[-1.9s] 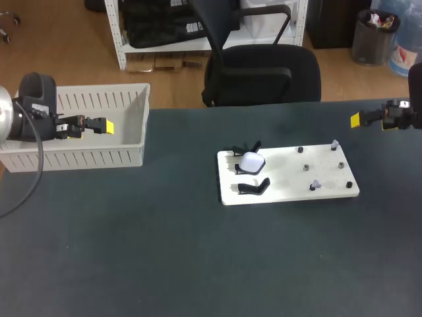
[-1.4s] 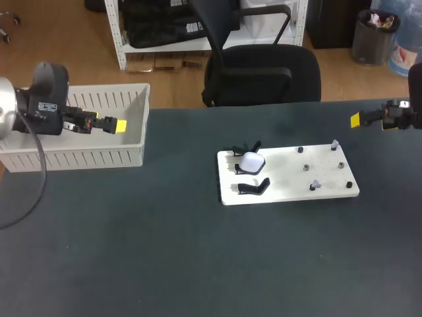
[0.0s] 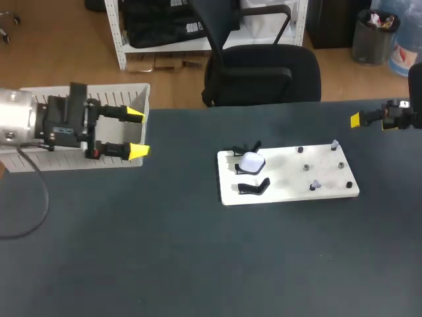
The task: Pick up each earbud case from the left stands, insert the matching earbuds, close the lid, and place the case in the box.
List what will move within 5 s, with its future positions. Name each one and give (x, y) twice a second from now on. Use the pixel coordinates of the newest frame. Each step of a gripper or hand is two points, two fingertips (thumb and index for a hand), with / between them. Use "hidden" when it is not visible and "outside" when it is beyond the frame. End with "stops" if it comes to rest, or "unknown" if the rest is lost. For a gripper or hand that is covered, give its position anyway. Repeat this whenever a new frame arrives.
black office chair: (258, 58) (258, 58) (258, 58) (258, 58) (258, 58) (258, 58) (258, 58) (257, 58) (269, 58) (282, 57) (294, 57)
hand on the left: outside outside outside outside (8, 62)/(3, 71) (103, 58)/(96, 67) outside outside outside outside outside
robot's left gripper: (143, 119)/(147, 148) (185, 133)/(186, 161) (208, 145)/(209, 170) (209, 144)/(211, 169) (217, 145)/(220, 171) (231, 150)/(235, 176) (240, 150)/(245, 174) (246, 154)/(251, 174) (250, 157)/(253, 173) (252, 160)/(254, 171) (252, 162)/(254, 169)

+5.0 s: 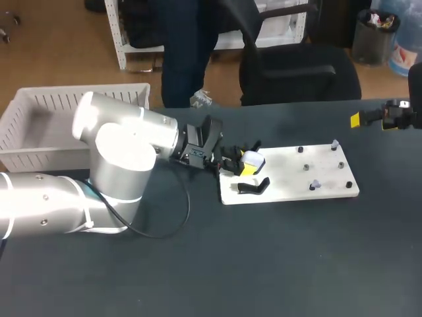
lavender earbud case: (253, 162) (251, 153) (255, 138) (265, 127) (278, 126) (280, 128) (282, 130) (281, 123) (282, 115) stops
black office chair: (294, 57) (291, 57) (284, 56) (279, 56) stops
robot's left gripper: (252, 162)/(254, 169) (252, 154)/(253, 160) (252, 138)/(253, 145) (268, 126)/(269, 133) (285, 126)/(286, 134) (288, 132)/(288, 140) (288, 135)/(288, 143) (283, 123)/(284, 130) (286, 118)/(287, 126) stops
robot's right gripper: (354, 124)/(383, 126) (354, 124)/(383, 126) (349, 129)/(378, 130) (310, 140)/(339, 138) (294, 143)/(323, 140) (295, 141)/(324, 138) (297, 134)/(326, 131) (310, 131)/(339, 124) (322, 135)/(354, 125) (326, 140)/(358, 128) (326, 142)/(360, 129)

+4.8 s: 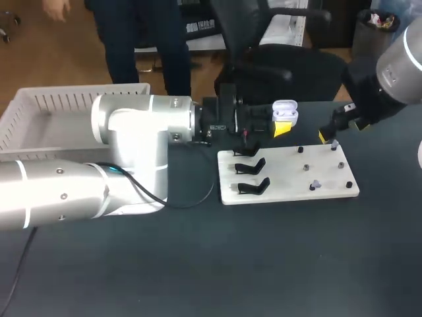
lavender earbud case: (285, 114) (278, 114) stops
hand on the left: (69, 11)/(64, 20) (142, 3)/(142, 15) (143, 3)/(141, 12) (152, 8)/(151, 16) (148, 16)/(146, 28) (144, 16)/(143, 27) (154, 13)/(153, 24) (164, 10)/(163, 20) (146, 8)/(145, 20) stops
robot's left gripper: (289, 116)/(290, 124) (281, 117)/(283, 124) stops
robot's right gripper: (325, 139)/(359, 127) (327, 143)/(361, 130) (328, 145)/(361, 131) (330, 151)/(361, 131) (327, 156)/(355, 136) (328, 150)/(349, 137) (329, 147)/(344, 140) (331, 149)/(345, 142) (332, 148)/(343, 142) (332, 148)/(342, 143) (335, 148)/(340, 145)

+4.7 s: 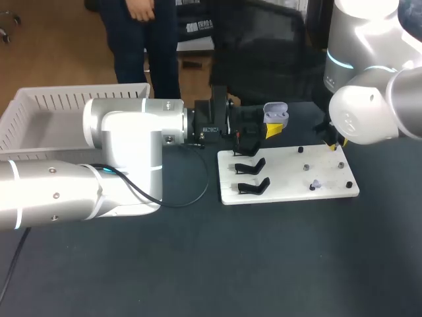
lavender earbud: (336, 144) (339, 137) (339, 132) (336, 130) (327, 125) (318, 121) (316, 121) (295, 113) (281, 108) stops
hand on the left: (154, 7)/(154, 18) (140, 9)/(139, 19) (124, 8)/(122, 19) (105, 6)/(101, 16) (133, 11)/(131, 22) (164, 5)/(165, 14) (117, 6)/(114, 15) (144, 6)/(144, 17) (140, 6)/(139, 17) (140, 12)/(140, 23) (116, 13)/(114, 24)
robot's right gripper: (334, 148)/(341, 144) (336, 145)/(341, 143) (335, 133)/(342, 131) (330, 131)/(338, 128) (327, 126)/(335, 126) (315, 121)/(323, 123) (315, 124)/(322, 127) (291, 115)/(299, 118) (280, 109)/(288, 111) stops

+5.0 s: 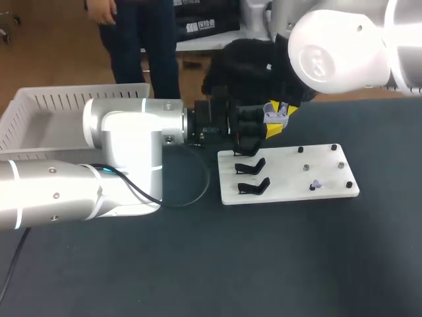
hand on the left: (116, 13)/(114, 24) (123, 12)/(122, 23) (118, 9)/(116, 19) (116, 7)/(114, 18) (150, 9)/(151, 21) (182, 3)/(187, 13) (181, 9)/(181, 21) (157, 14)/(153, 26) (127, 17)/(123, 30) (152, 1)/(153, 9) (134, 15)/(133, 26)
robot's right gripper: (282, 111)/(289, 113) (281, 112)/(289, 114) (280, 114)/(288, 116) (280, 115)/(287, 117) (280, 114)/(287, 116) (274, 112)/(288, 116) (275, 121)/(318, 126) (293, 152)/(340, 160) (296, 154)/(343, 162) (298, 175)/(341, 184) (293, 181)/(336, 187)

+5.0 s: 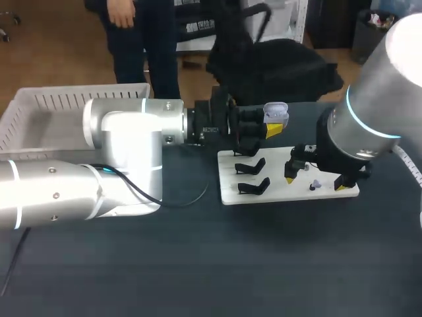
black office chair: (272, 56) (269, 55) (270, 55) (266, 56) (265, 55) (267, 57) (267, 56) (266, 55) (264, 56) stops
hand on the left: (134, 15)/(133, 26) (126, 14)/(124, 25) (128, 11)/(126, 22) (132, 9)/(130, 19) (134, 13)/(132, 24) (151, 8)/(150, 20) (142, 9)/(141, 19) (150, 7)/(150, 18) (144, 10)/(142, 21) (133, 11)/(131, 23) (131, 10)/(129, 20)
robot's right gripper: (293, 181)/(336, 187) (305, 188)/(347, 196) (302, 186)/(341, 195) (305, 187)/(328, 193) (307, 188)/(325, 193) (309, 188)/(322, 191) (310, 189)/(322, 192) (313, 188)/(320, 190) (313, 185)/(320, 187) (312, 185)/(319, 185) (298, 166)/(305, 164)

